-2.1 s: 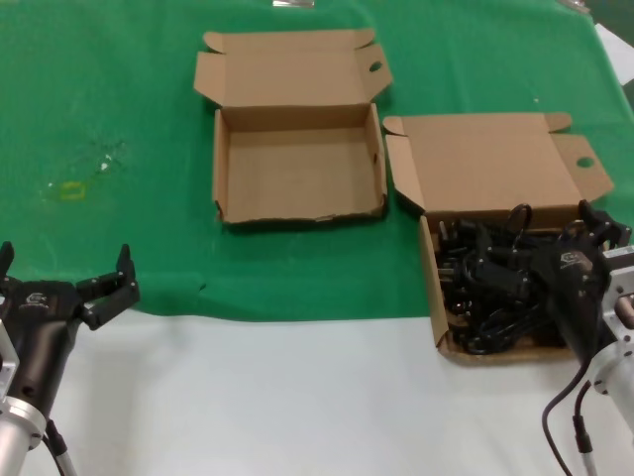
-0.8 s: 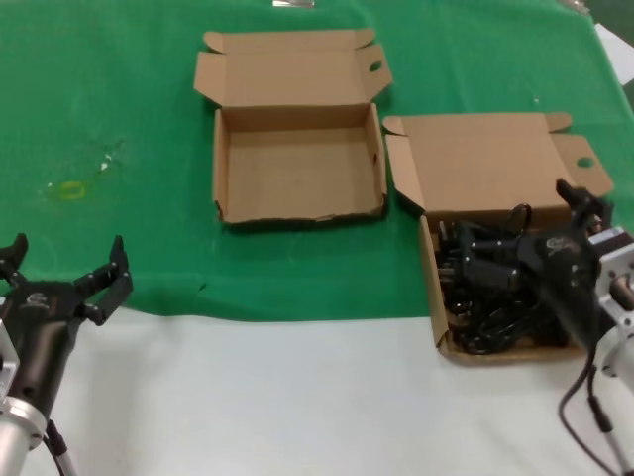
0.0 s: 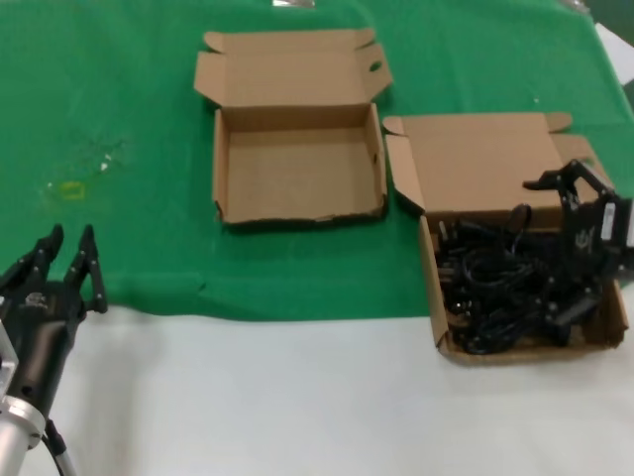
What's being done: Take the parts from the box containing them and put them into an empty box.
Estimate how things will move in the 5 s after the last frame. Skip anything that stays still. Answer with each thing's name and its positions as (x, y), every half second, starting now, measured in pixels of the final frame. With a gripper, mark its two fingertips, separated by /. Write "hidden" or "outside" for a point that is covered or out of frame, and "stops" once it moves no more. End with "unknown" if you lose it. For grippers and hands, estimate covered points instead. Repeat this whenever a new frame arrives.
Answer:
black bundled power cord: (513, 261) (513, 261) (513, 261) (513, 261) (513, 261) (513, 252) (512, 231) (512, 210) (486, 177) (417, 140) (351, 131)
robot's left gripper: (50, 237)/(85, 236) (62, 235)/(74, 235) stops
robot's right gripper: (509, 291)/(527, 189) (554, 307)/(523, 210) (554, 299)/(515, 210) (552, 298)/(517, 220) (543, 291)/(518, 233) (523, 279)/(514, 256) (526, 274)/(521, 261) (527, 242)/(523, 230) (496, 184)/(493, 172) (413, 145)/(410, 133) (345, 136)/(342, 124)

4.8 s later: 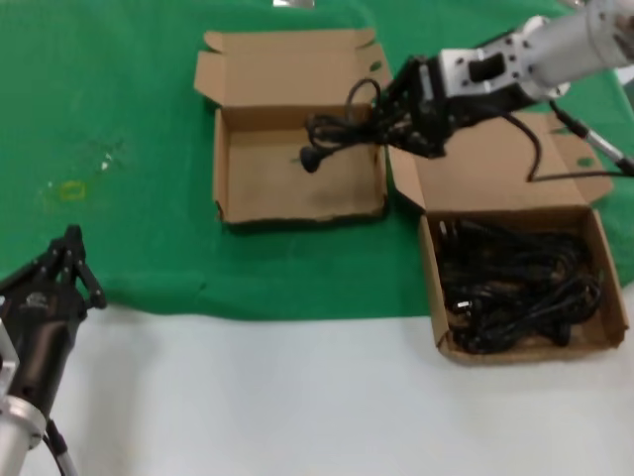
black bundled power cord: (371, 129) (321, 133) (306, 122) (303, 128) (306, 161) (307, 180) stops
robot's left gripper: (65, 235)/(72, 235) (65, 235)/(72, 235) (65, 235)/(72, 235) (65, 235)/(72, 235) (65, 235)/(72, 235) (65, 235)/(72, 235) (62, 235)/(74, 235) (46, 238)/(89, 237) (23, 244)/(106, 242) (8, 251)/(117, 248) (4, 253)/(119, 249)
robot's right gripper: (368, 137)/(366, 125) (315, 142)/(313, 131) (298, 134)/(297, 122) (293, 140)/(293, 129) (289, 144)/(288, 130) (290, 150)/(287, 121) (294, 167)/(289, 105) (263, 221)/(270, 139) (243, 253)/(279, 170) (271, 252)/(331, 186) (345, 243)/(423, 199)

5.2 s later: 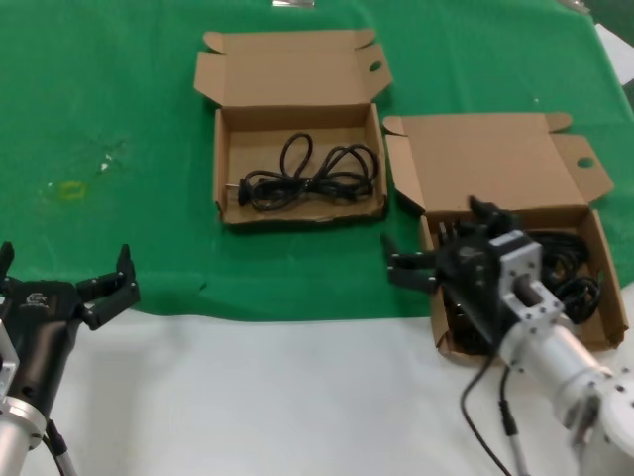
robot's right gripper: (387, 239)/(471, 204) (470, 232)/(566, 211) stops

